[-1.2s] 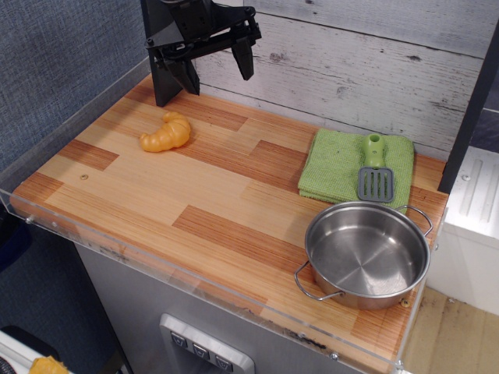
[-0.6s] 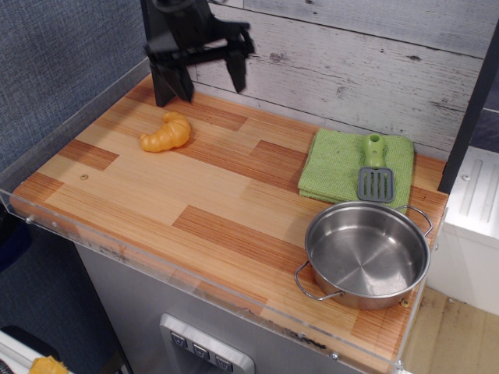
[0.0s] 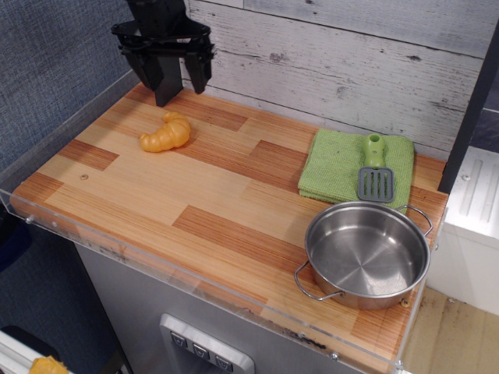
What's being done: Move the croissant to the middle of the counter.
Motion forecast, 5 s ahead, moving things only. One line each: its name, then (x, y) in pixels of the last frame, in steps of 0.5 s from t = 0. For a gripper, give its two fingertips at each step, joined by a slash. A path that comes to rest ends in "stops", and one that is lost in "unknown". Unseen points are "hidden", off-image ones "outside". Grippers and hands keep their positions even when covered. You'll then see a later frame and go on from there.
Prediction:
orange toy croissant: (168, 134) (168, 134) (163, 133) (162, 135) (162, 131) (163, 121) (163, 113) (170, 133) (192, 171) (207, 200) (208, 221)
black robot gripper: (153, 90)/(200, 93) (149, 105)/(194, 111) (141, 125)/(186, 133) (146, 131)/(186, 142) (150, 131)/(186, 142) (151, 121)/(187, 129) (151, 112)/(188, 123) (159, 131)/(195, 145) (182, 168)/(216, 187) (199, 196)/(231, 218) (202, 217)/(232, 240)

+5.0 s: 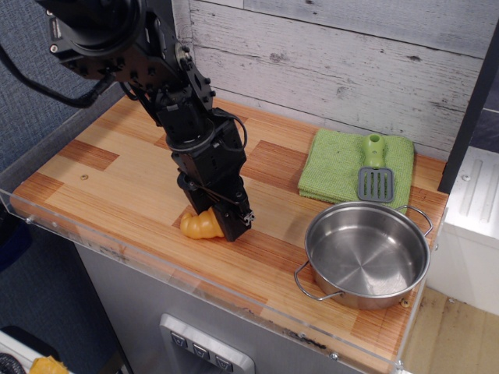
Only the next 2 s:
orange toy croissant: (208, 221) (218, 213) (217, 214) stops
black robot gripper: (202, 217)/(232, 240) (210, 209)/(244, 235) (206, 189)/(245, 213) (196, 141)/(241, 153) (189, 111)/(239, 118)

